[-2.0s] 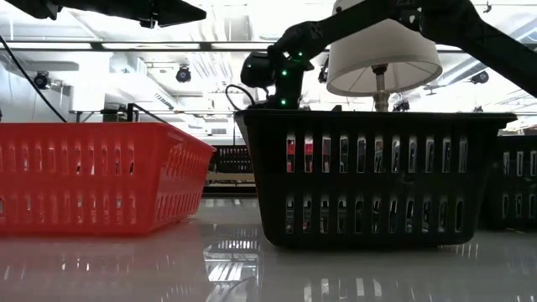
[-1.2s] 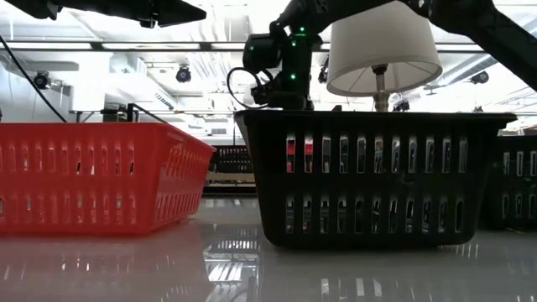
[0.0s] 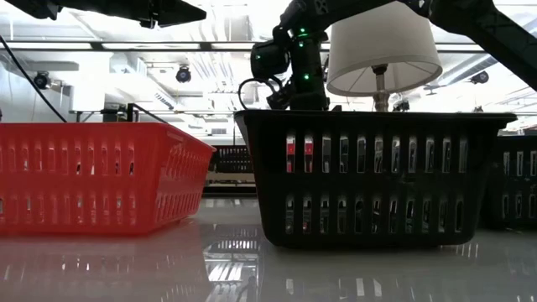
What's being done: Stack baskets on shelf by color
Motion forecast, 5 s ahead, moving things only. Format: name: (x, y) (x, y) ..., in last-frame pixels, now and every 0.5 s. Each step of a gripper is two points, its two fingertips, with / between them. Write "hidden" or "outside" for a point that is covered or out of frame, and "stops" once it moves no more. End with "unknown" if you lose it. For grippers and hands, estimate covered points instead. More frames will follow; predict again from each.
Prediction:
red plastic basket: (99, 178) (99, 178) (99, 178) (99, 178) (99, 178) (99, 178) (99, 178) (99, 178) (103, 178) (123, 177) (137, 168)
robot's right gripper: (316, 151)/(316, 151) (319, 150)/(319, 150) (321, 149)/(321, 149) (304, 121)/(304, 121) (289, 75)/(289, 75) (258, 50)/(258, 50) (224, 59)/(210, 64) (203, 113)/(176, 112) (200, 148)/(172, 144) (187, 147)/(180, 146) (186, 131)/(186, 131)

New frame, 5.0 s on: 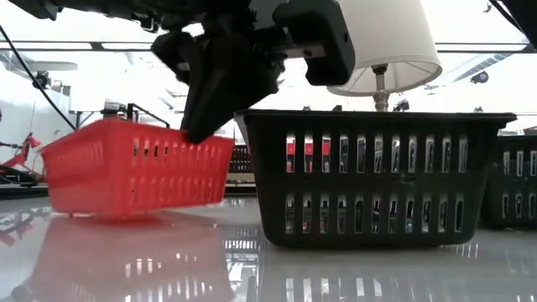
red plastic basket: (137, 168) (194, 104) (244, 74) (277, 92) (293, 114) (299, 124) (301, 132) (302, 143) (301, 153) stops
robot's left gripper: (207, 18)/(208, 17) (204, 10)/(205, 9) outside outside outside outside outside outside outside outside (207, 10)/(206, 9)
robot's right gripper: (186, 131)/(186, 131) (227, 56)/(227, 56) (261, 26)/(261, 26) (282, 75)/(282, 75) (299, 104)/(299, 104) (298, 108)/(298, 108) (299, 115)/(299, 115) (300, 118)/(300, 117) (297, 115)/(297, 112) (285, 108)/(285, 108) (291, 75)/(291, 75)

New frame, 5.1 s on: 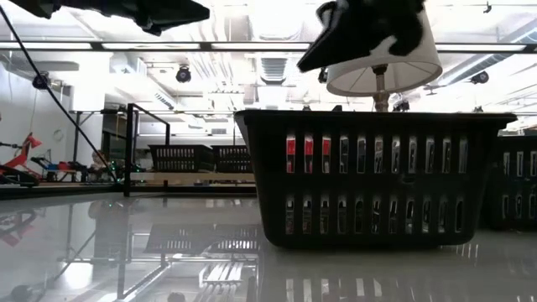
black plastic basket: (373, 177) (373, 177) (373, 177) (373, 177) (302, 179) (287, 181) (288, 181) (288, 181) (286, 181) (278, 182) (275, 160)
robot's left gripper: (209, 16)/(209, 15) (231, 43)/(231, 40) (275, 48)/(274, 44) (295, 141)/(296, 139) (252, 169)/(252, 171) (264, 91)/(264, 89) (302, 102)/(304, 98) (300, 112)/(307, 89) (290, 143)/(295, 130) (274, 162)/(277, 155) (271, 150)/(271, 150)
robot's right gripper: (297, 65)/(297, 65) (326, 36)/(326, 36) (342, 36)/(342, 36) (346, 46)/(346, 46) (346, 46)/(346, 46) (346, 47)/(346, 47) (348, 50)/(348, 50) stops

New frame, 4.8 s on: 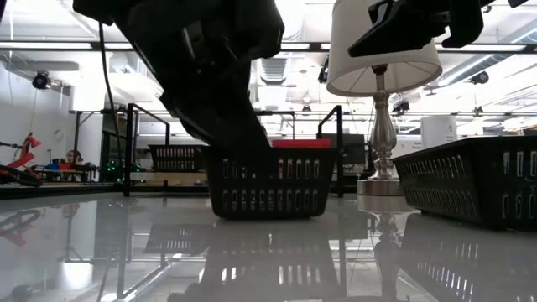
black plastic basket: (270, 182) (274, 126) (248, 65) (245, 102) (243, 129) (244, 138) (243, 140) (241, 148) (241, 156) stops
robot's left gripper: (269, 166)/(270, 164) (262, 85)/(261, 85) (238, 53)/(238, 53) (239, 94)/(239, 94) (238, 122)/(238, 122) (242, 127)/(242, 127) (242, 127)/(242, 127) (242, 126)/(242, 126) (245, 117)/(245, 117) (258, 88)/(257, 87) (258, 12)/(255, 11)
robot's right gripper: (348, 50)/(348, 50) (350, 54)/(350, 54) (350, 54)/(350, 54) (349, 54)/(349, 54) (349, 53)/(349, 53) (349, 53)/(349, 53) (349, 54)/(349, 54) (349, 54)/(349, 54) (350, 54)/(349, 54) (351, 57)/(351, 57) (381, 54)/(381, 54)

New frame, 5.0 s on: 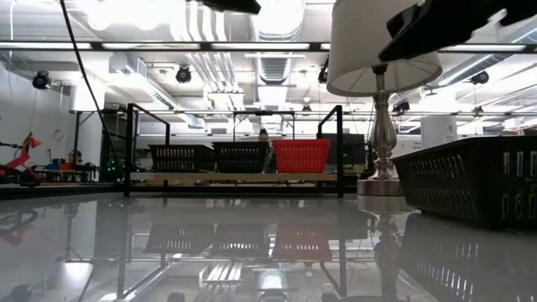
black plastic basket: (480, 181) (480, 181) (480, 181) (480, 181) (480, 181) (423, 137) (366, 93) (310, 87) (254, 90) (243, 113) (244, 124)
robot's left gripper: (258, 12)/(255, 11) (265, 3)/(263, 2) (261, 31)/(259, 31) (230, 25)/(228, 24) outside outside outside outside outside stops
robot's right gripper: (381, 54)/(381, 54) (440, 33)/(440, 33) (465, 93)/(465, 93) outside outside outside (428, 99)/(428, 99) (269, 68)/(269, 68) (241, 81)/(241, 81) (239, 111)/(239, 111) (242, 125)/(242, 124)

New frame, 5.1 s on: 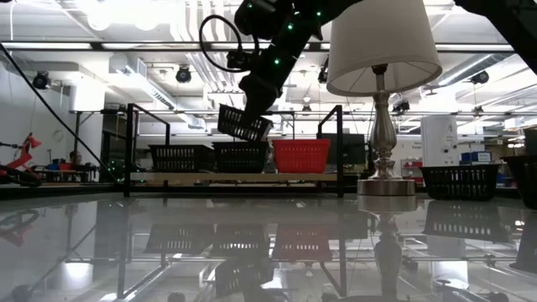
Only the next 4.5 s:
black plastic basket: (245, 125) (243, 153) stops
robot's left gripper: outside outside outside outside outside outside (144, 72)/(142, 68) outside outside outside
robot's right gripper: (241, 124)/(241, 124) (239, 124)/(241, 122) (251, 101)/(252, 101) (274, 89)/(274, 89) (297, 80)/(297, 80) (326, 62)/(326, 62) (341, 67)/(341, 67) (341, 68)/(341, 68) (342, 73)/(342, 73) (343, 74)/(343, 74)

